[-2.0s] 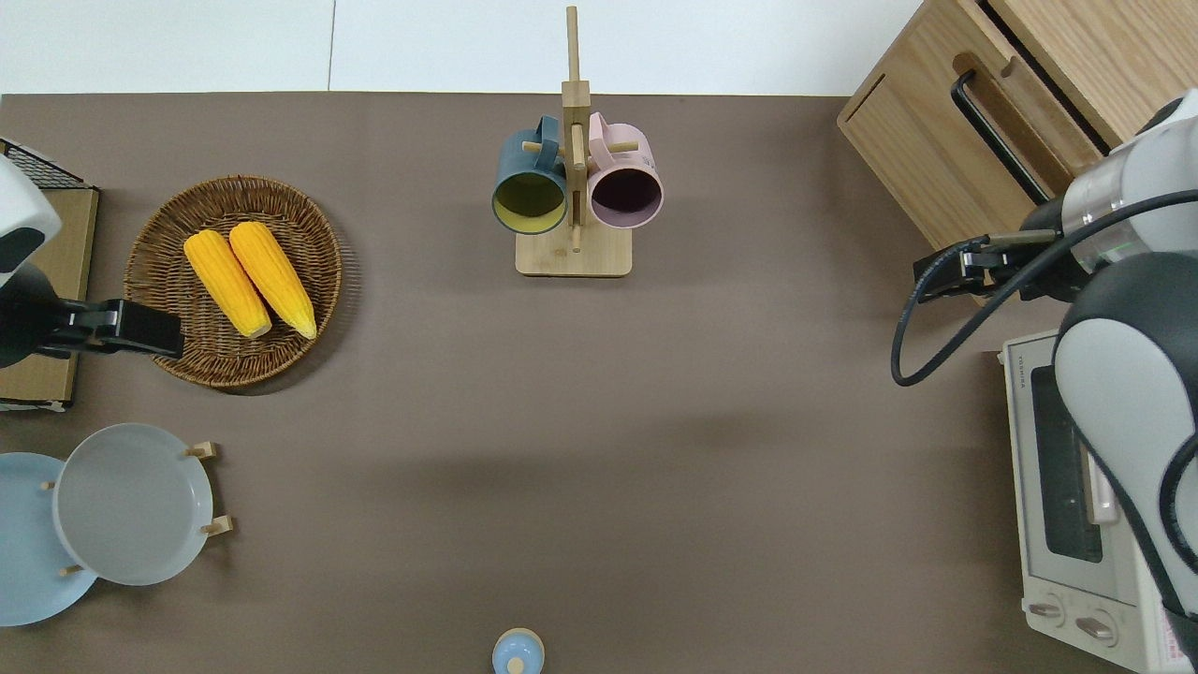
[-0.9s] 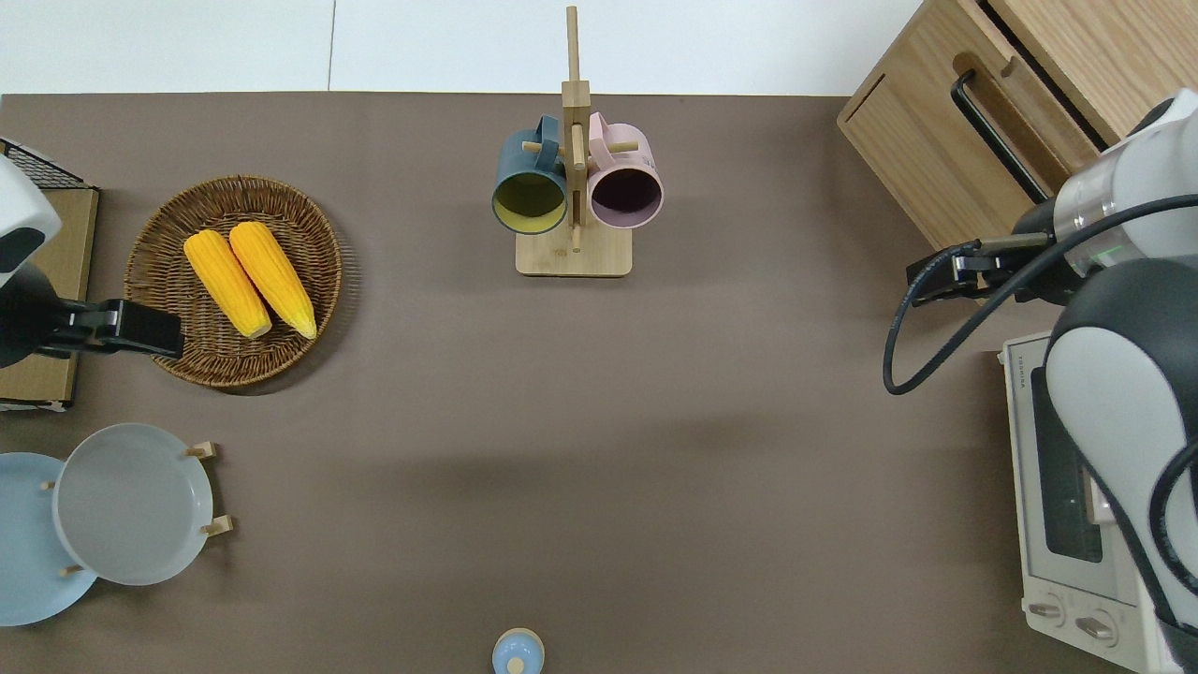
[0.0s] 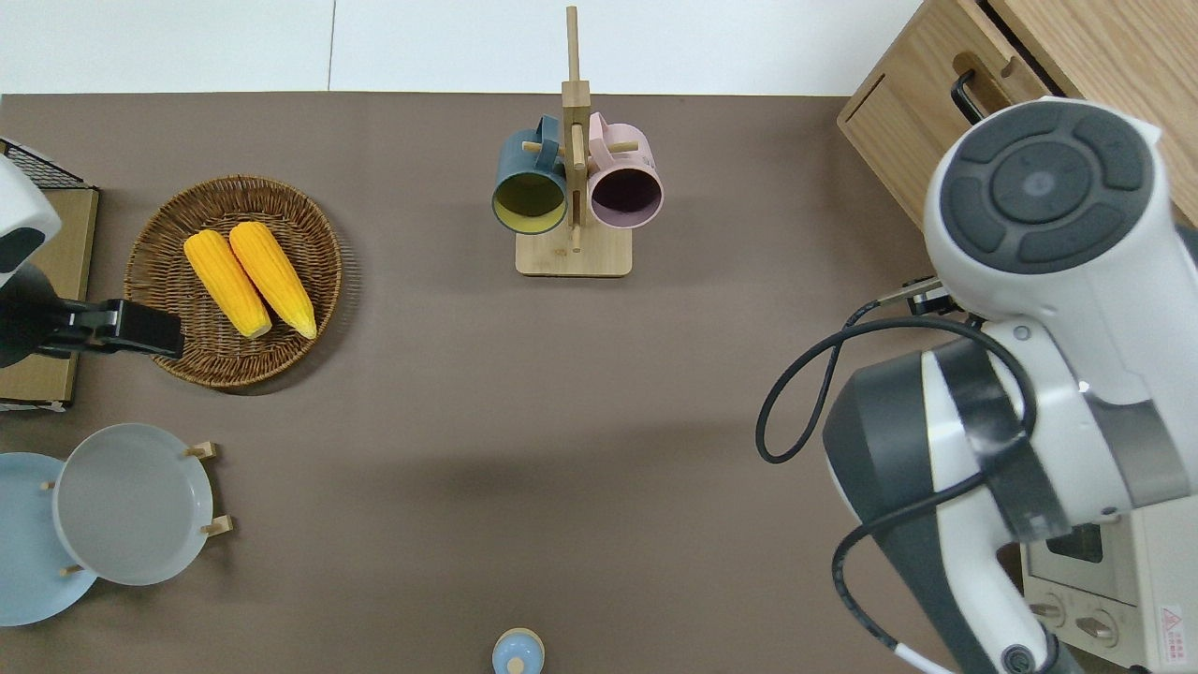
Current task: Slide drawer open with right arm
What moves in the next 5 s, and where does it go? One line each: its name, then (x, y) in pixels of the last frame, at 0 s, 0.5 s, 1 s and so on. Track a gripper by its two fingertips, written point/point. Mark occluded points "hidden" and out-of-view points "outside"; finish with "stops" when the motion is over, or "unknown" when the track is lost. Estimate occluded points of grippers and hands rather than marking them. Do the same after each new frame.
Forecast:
right gripper: (925, 292)/(928, 313) (1078, 202)/(1089, 227) (1045, 171)/(1057, 193) (1005, 139)/(1018, 160) (1000, 122)/(1013, 139) (1018, 115)/(1028, 130) (1032, 117)/(1042, 132) (1030, 124)/(1041, 139) (1025, 123)/(1036, 139) (1008, 122)/(1020, 139) (1001, 128)/(1013, 143)

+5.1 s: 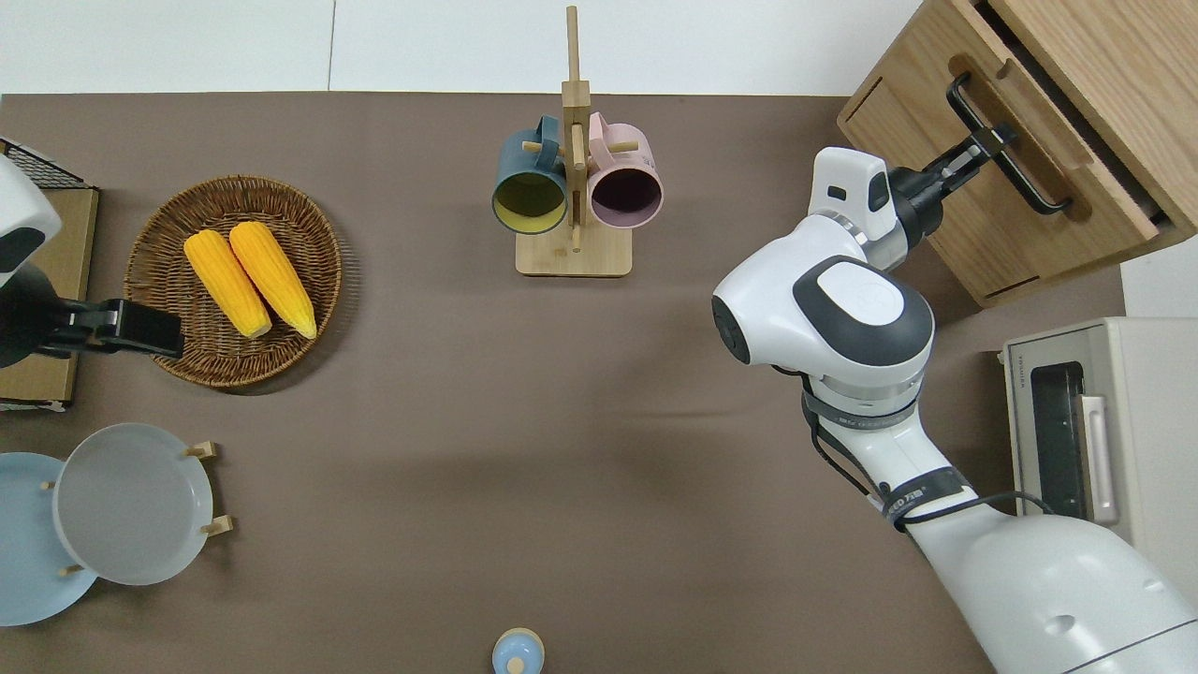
wooden drawer with black handle: (1099, 90) (1065, 110) (1017, 139) (970, 167) (936, 188) stops
right gripper: (1000, 129)/(1011, 144) (961, 153)/(972, 168) (906, 186)/(917, 201) (853, 218)/(864, 233) (814, 241)/(825, 256) (805, 246)/(816, 261) (797, 247)/(807, 262) (788, 248)/(798, 263) (799, 259)/(807, 278) (842, 276)/(847, 301) (868, 274)/(871, 300)

